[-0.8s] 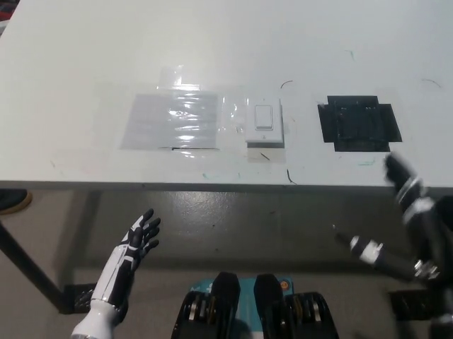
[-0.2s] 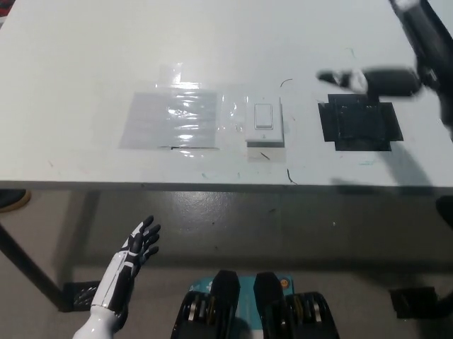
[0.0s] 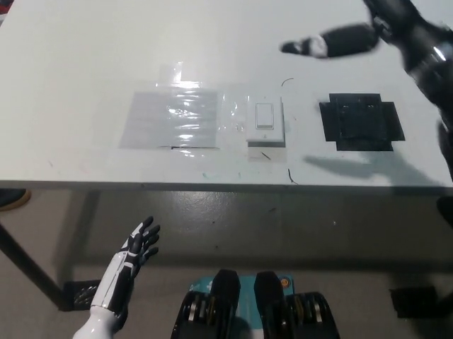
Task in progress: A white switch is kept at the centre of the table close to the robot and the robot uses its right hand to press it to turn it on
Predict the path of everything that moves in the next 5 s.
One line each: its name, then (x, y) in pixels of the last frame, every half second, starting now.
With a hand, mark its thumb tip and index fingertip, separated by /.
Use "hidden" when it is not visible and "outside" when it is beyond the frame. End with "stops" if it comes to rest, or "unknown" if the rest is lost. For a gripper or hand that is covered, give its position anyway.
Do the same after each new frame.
right robot hand: (281, 49)/(308, 0) (237, 77)/(220, 9) (234, 99)/(201, 30) (250, 114)/(220, 52) (261, 131)/(232, 74) (270, 150)/(241, 97) (277, 161)/(248, 110) (279, 168)/(250, 118) (280, 168)/(250, 118) stops

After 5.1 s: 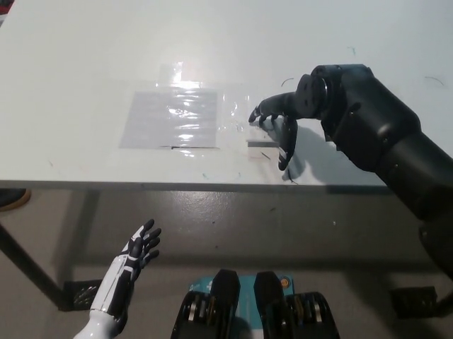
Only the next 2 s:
left robot hand: (140, 238)/(154, 220) (140, 239)/(154, 220) (142, 233)/(155, 215) (143, 221)/(156, 205) (142, 212)/(154, 197)
right robot hand: (282, 169)/(250, 121) (281, 66)/(265, 0) (375, 85)/(390, 0) (408, 170)/(438, 52) (365, 247)/(398, 148)

